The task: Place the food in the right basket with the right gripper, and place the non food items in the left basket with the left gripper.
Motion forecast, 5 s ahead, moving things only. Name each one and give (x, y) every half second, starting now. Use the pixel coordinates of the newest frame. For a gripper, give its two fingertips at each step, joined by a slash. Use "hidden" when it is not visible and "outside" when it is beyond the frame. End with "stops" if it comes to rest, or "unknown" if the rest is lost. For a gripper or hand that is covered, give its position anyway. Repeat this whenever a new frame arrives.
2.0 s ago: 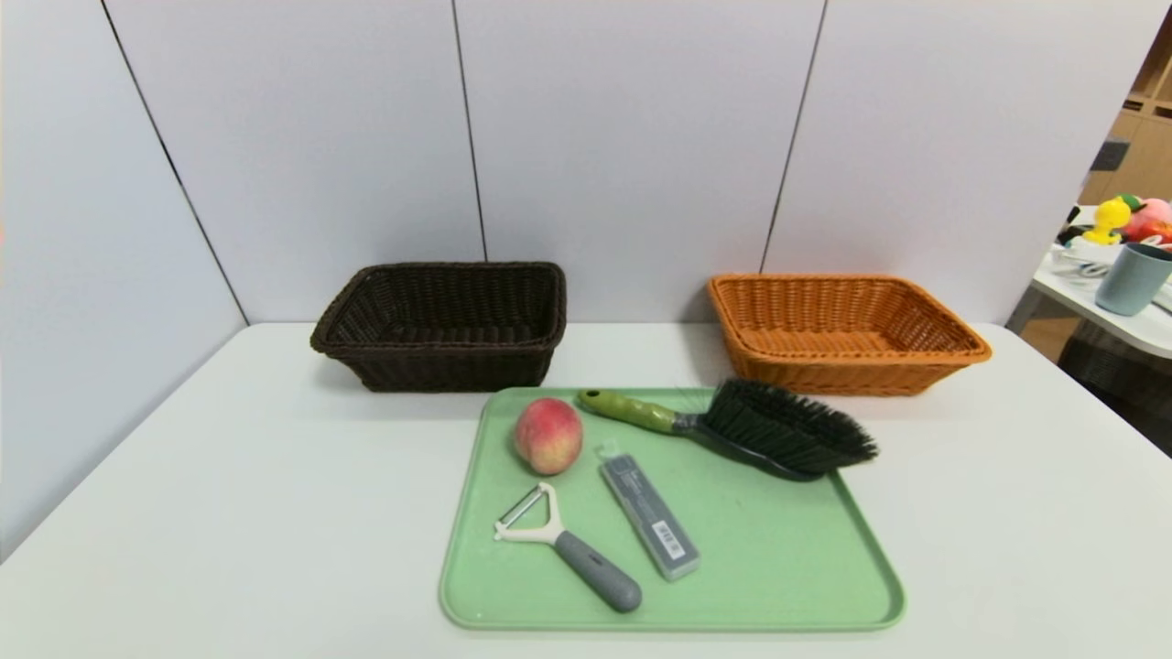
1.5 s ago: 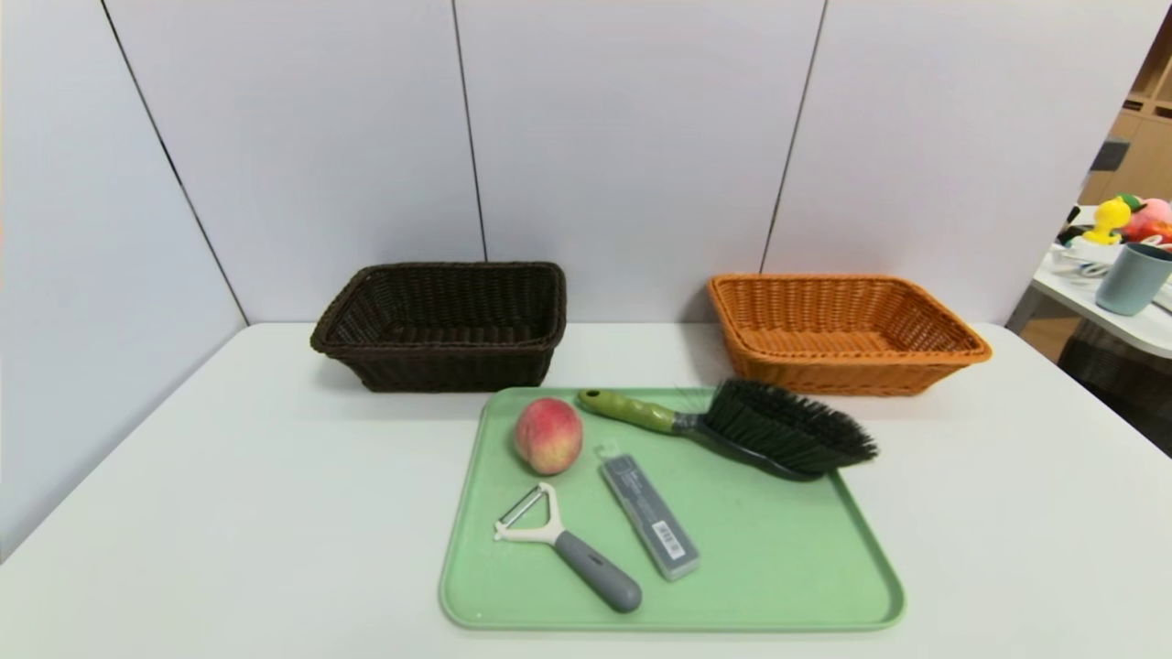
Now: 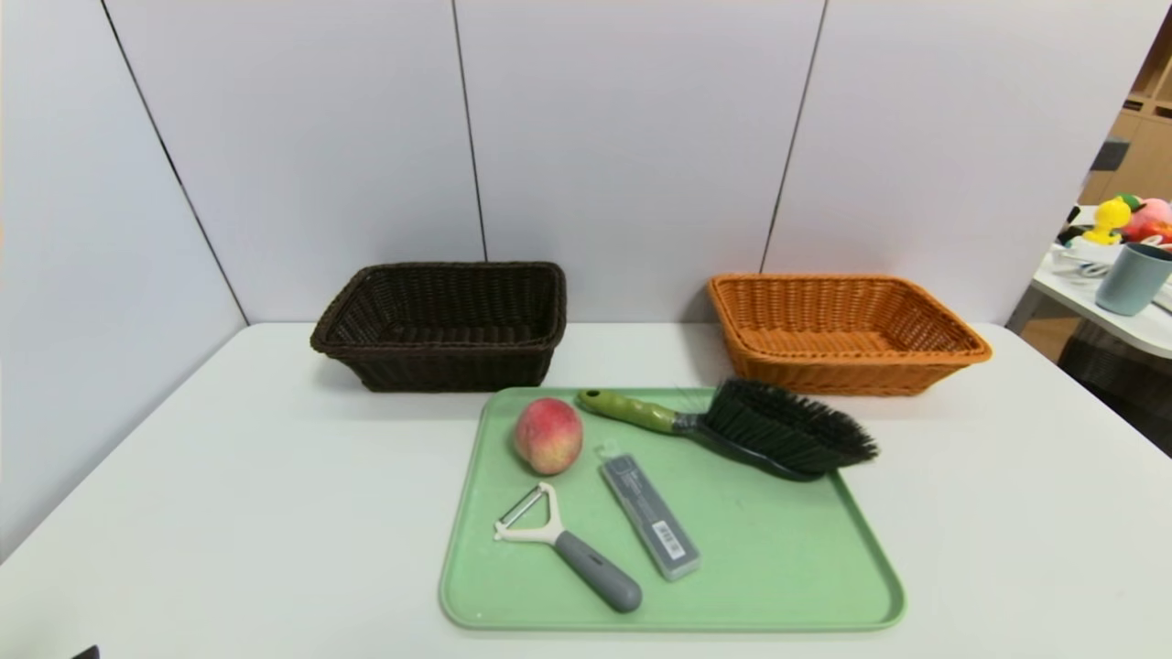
robot's left gripper: outside/(91, 651) (76, 475)/(188, 493) (203, 428)/(293, 447) (344, 378)/(420, 409) (494, 314)/(566, 355) (583, 322)/(647, 369) (636, 345)/(681, 399) (652, 368)/(680, 433) (642, 374)/(674, 436) (648, 385)/(687, 443) (651, 393)/(689, 452)
robot's right gripper: outside (1140, 602)/outside (1070, 563)/(1164, 537) (971, 520)/(1052, 494) (948, 528)/(1023, 502) (946, 529)/(1021, 503) (947, 540)/(1022, 513) (948, 563)/(1022, 535) (951, 573)/(1023, 544) stops

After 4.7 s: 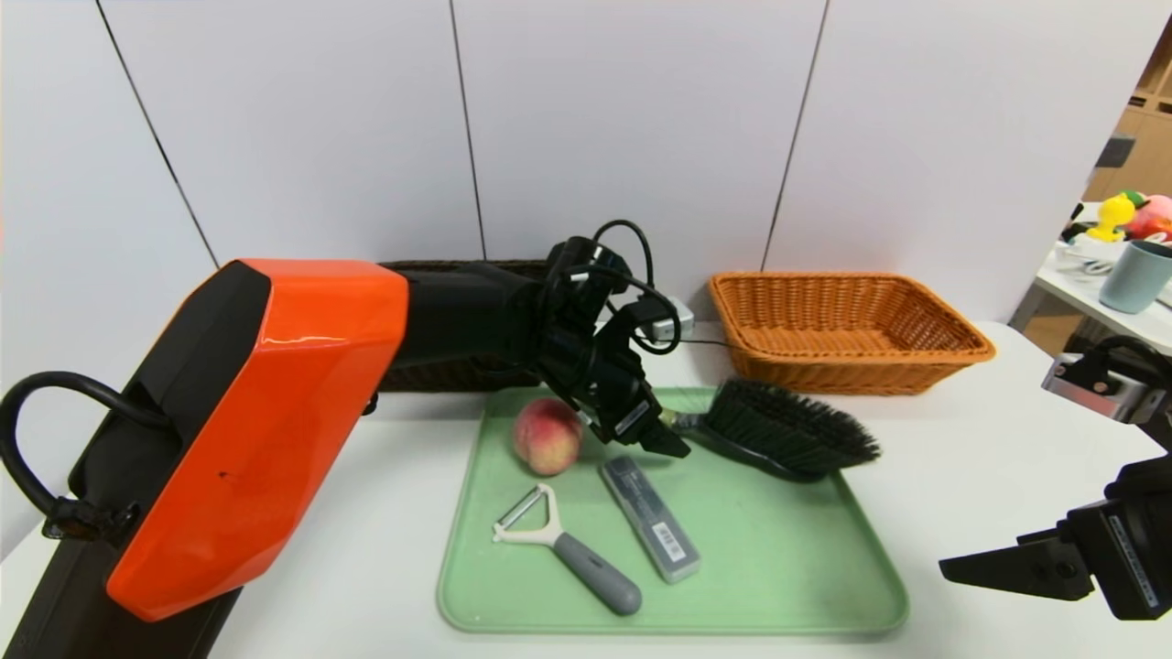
green-handled black brush: (747, 428) (747, 428) (747, 428) (747, 428) (747, 428) (747, 428) (747, 428) (747, 428) (744, 417) (732, 401) (732, 394)
robot's left gripper: (650, 388)/(689, 446) (652, 400)/(690, 459) (649, 400)/(687, 458) (642, 395)/(679, 451) (638, 394)/(676, 450) (640, 399)/(677, 455) (640, 400)/(677, 456) (639, 400)/(675, 455) (649, 415)/(664, 436) (652, 413)/(662, 428) (656, 400)/(665, 415)

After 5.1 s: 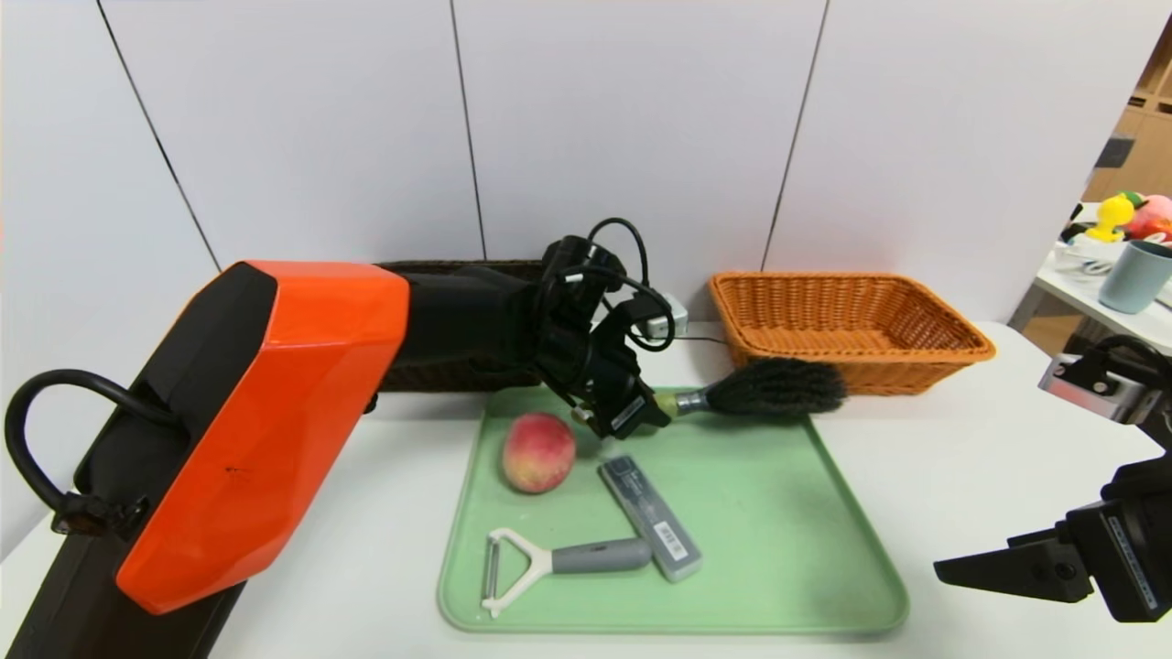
green-handled black brush: (732, 394) (730, 389) (728, 384) (726, 379) (733, 386) (733, 386) (732, 383) (710, 356) (631, 286) (552, 248) (508, 245)
robot's left gripper: (656, 399)/(666, 413) (656, 389)/(666, 404) (655, 375)/(666, 390) (651, 386)/(661, 401) (653, 397)/(662, 412) (651, 397)/(661, 412) (648, 397)/(658, 413) (626, 373)/(636, 388) (549, 307)/(559, 318) (479, 273)/(488, 283) (422, 271)/(430, 279)

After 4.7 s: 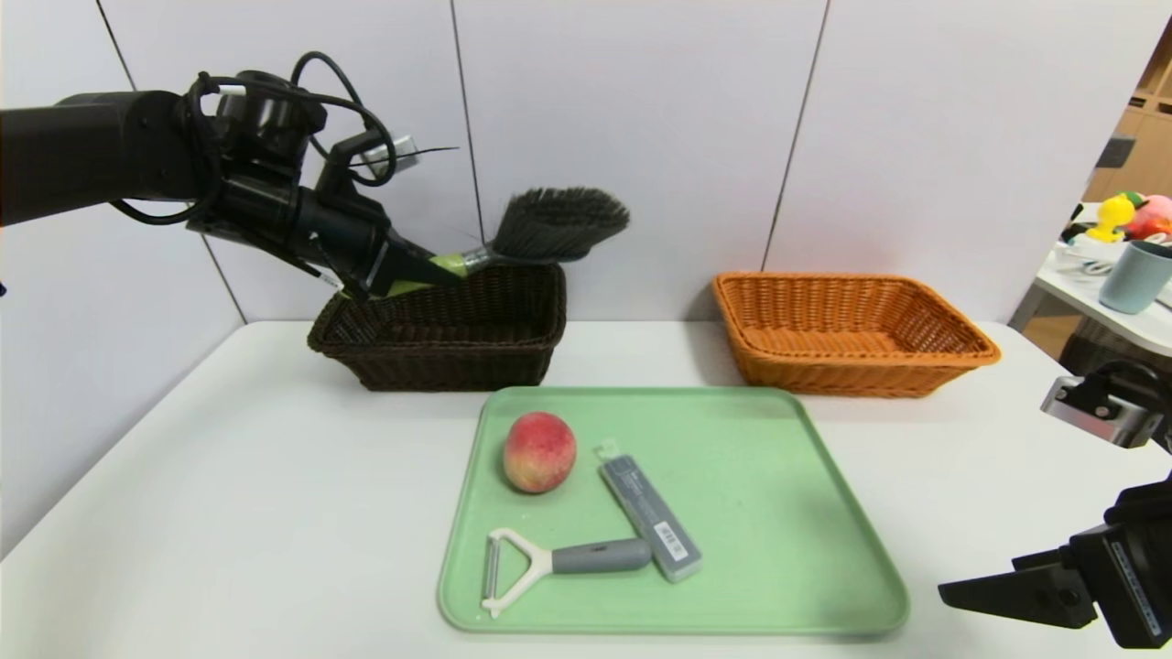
green-handled black brush: (520, 240) (498, 249) (476, 258) (466, 294) (454, 317) (454, 317) (454, 317) hidden hidden hidden hidden
robot's left gripper: (450, 268)/(458, 277) (411, 277)/(419, 285) (410, 287)/(417, 295) (406, 291)/(417, 303) (400, 281)/(421, 305) (392, 252)/(422, 271) (420, 295)/(469, 297) (493, 380)/(546, 420) (573, 434)/(601, 543) (621, 484)/(650, 597) (598, 493)/(627, 597)

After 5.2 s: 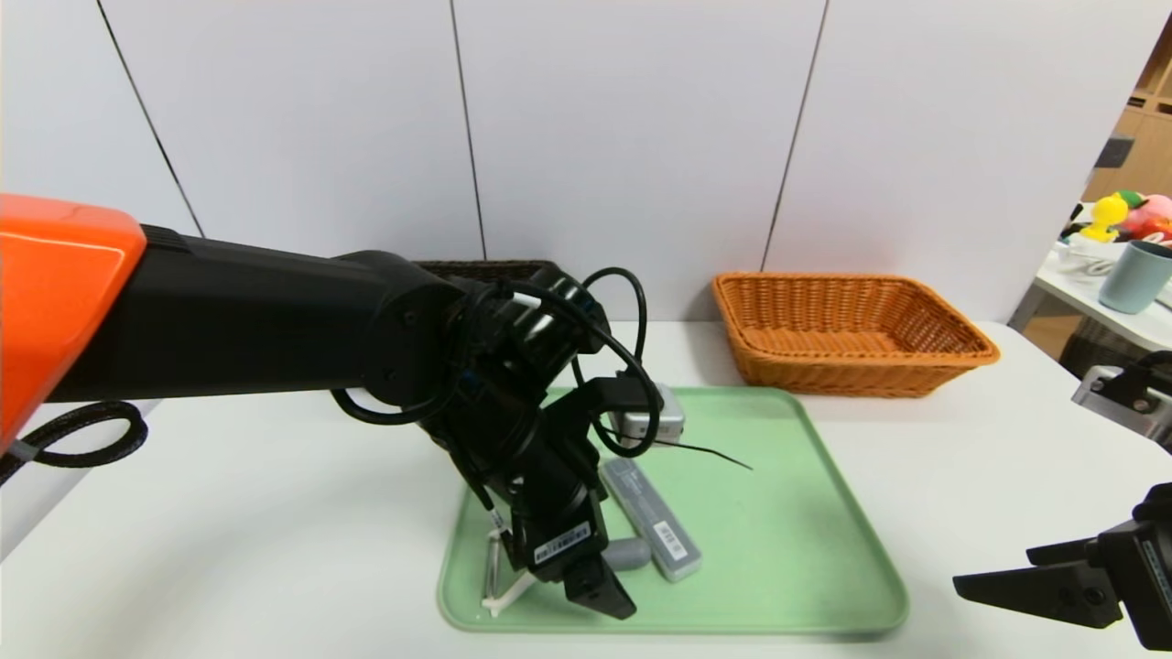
gray and white peeler: (560, 562) (560, 562) (560, 562) (560, 562) (560, 562) (560, 562) (559, 562) (558, 562) (551, 549) (508, 452) (466, 358)
robot's left gripper: (602, 498)/(630, 602) (612, 501)/(642, 604) (611, 504)/(640, 606) (607, 502)/(634, 604) (592, 504)/(619, 606) (581, 503)/(609, 602) (579, 507)/(609, 603) (586, 531)/(600, 576) (584, 543)/(588, 557) (578, 491)/(583, 506) (488, 346)/(492, 357)
robot's right gripper: (966, 590)/(1034, 558) (969, 588)/(1037, 557) (971, 590)/(1040, 559) (975, 589)/(1044, 560) (977, 592)/(1047, 562) (978, 594)/(1048, 565) (979, 595)/(1049, 565) (979, 595)/(1049, 565) (980, 597)/(1049, 566) (981, 599)/(1050, 568) (981, 610)/(1051, 579)

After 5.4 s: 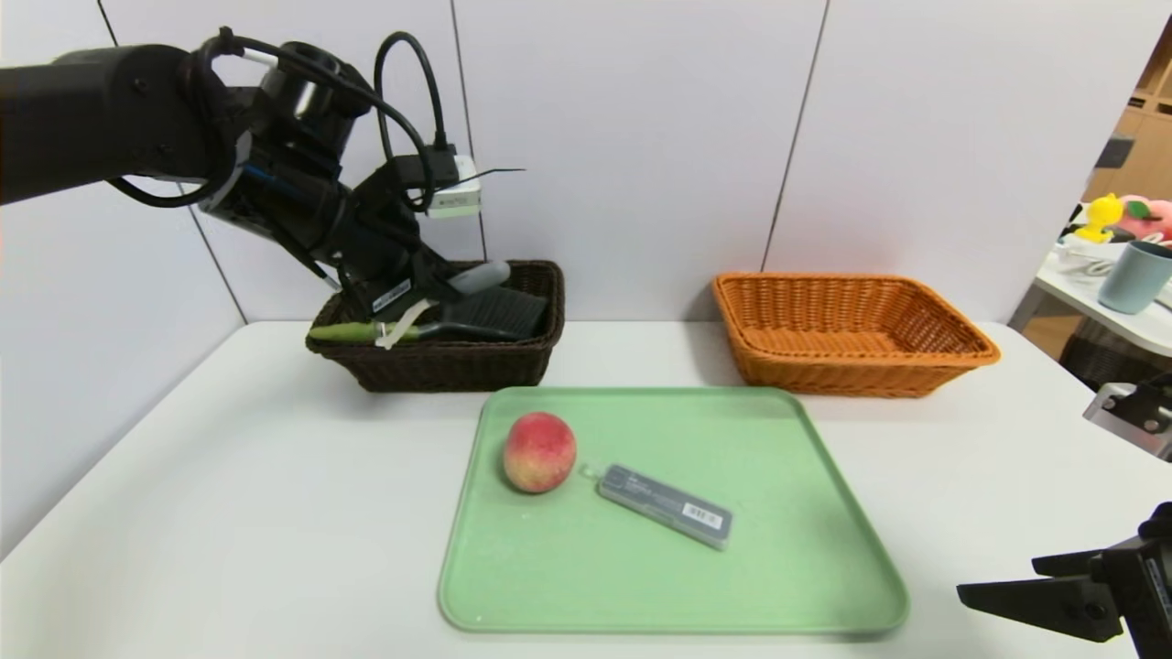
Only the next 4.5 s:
gray and white peeler: (438, 298) (455, 293) (471, 299) (486, 304) hidden hidden hidden hidden hidden hidden
robot's left gripper: (457, 285)/(460, 296) (474, 280)/(476, 290) (485, 289)/(487, 298) (509, 292)/(511, 301) (510, 282)/(518, 317) (511, 247)/(537, 298) (585, 255)/(632, 309) (655, 360)/(701, 442) (673, 436)/(690, 536) (673, 461)/(689, 555)

